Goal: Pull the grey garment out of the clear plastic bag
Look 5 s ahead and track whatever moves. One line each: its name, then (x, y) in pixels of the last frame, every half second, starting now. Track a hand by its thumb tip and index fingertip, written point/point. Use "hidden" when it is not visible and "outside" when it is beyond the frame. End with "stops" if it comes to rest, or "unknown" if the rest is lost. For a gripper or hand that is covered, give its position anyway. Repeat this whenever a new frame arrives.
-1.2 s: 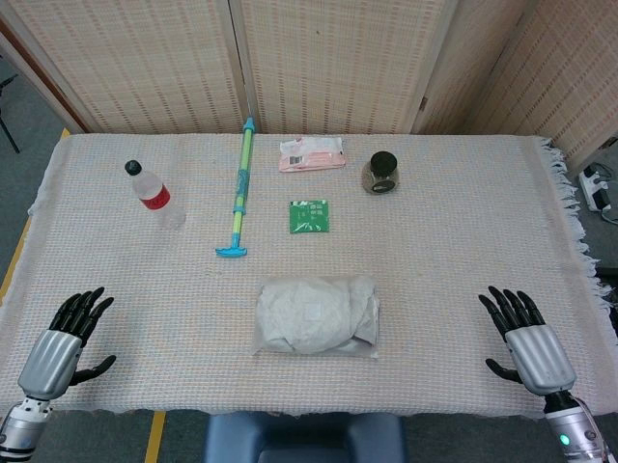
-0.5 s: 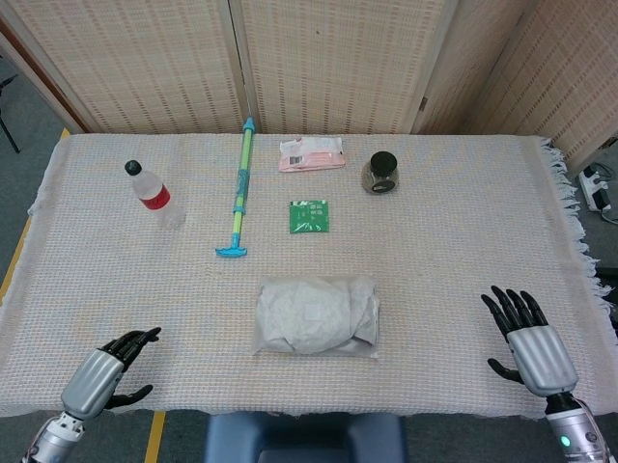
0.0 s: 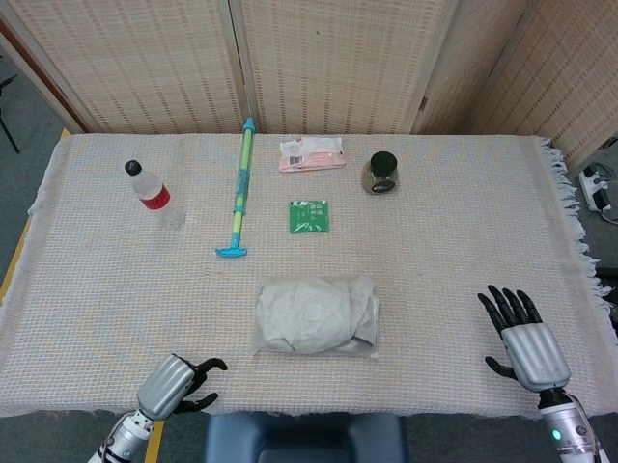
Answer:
left robot hand: (216, 395)/(226, 368) (249, 380)/(257, 357) (262, 364)/(270, 344) (262, 352)/(268, 339) (262, 344)/(265, 337) (263, 344)/(265, 338) (263, 346)/(266, 340) (262, 343)/(265, 336) (260, 340)/(263, 333) (258, 338)/(261, 330) (256, 335)/(258, 327)
right robot hand: (486, 358)/(478, 294) (487, 358)/(480, 294) (491, 352)/(486, 288) (491, 352)/(486, 287) (489, 353)/(483, 289) (464, 347)/(458, 303) (423, 334)/(419, 319) (389, 318)/(386, 307) (379, 313)/(375, 301) (374, 312)/(369, 299) (379, 312)/(377, 301)

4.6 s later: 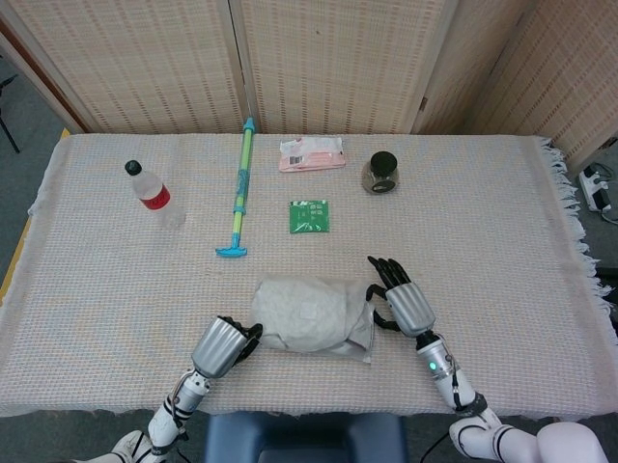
grey garment: (313, 315) (312, 314) (312, 314) (311, 314) (310, 313) (310, 312) (312, 309) (330, 306) (365, 299) (376, 296) (377, 297)
clear plastic bag: (312, 317) (310, 316) (310, 316) (309, 316) (308, 315) (307, 314) (302, 309) (269, 292) (219, 280) (221, 285) (230, 295)
green and blue water squirter: (241, 191) (241, 191) (241, 191) (241, 191) (241, 191) (241, 191) (241, 191) (233, 189) (218, 184) stops
left robot hand: (258, 338)/(261, 330) (256, 335)/(258, 326) (256, 334)/(258, 326) (255, 333)/(258, 325) (255, 332)/(258, 325) (253, 329)/(255, 322) (244, 316)/(246, 308) (206, 291)/(207, 283) (154, 282)/(153, 272) (167, 316)/(166, 271) (170, 361)/(170, 297)
right robot hand: (374, 312)/(368, 299) (380, 312)/(380, 302) (376, 312)/(375, 303) (372, 314)/(369, 301) (367, 318)/(365, 297) (368, 316)/(366, 300) (381, 313)/(380, 301) (411, 301)/(412, 290) (457, 282)/(459, 271) (468, 285)/(475, 234) (481, 326)/(479, 260)

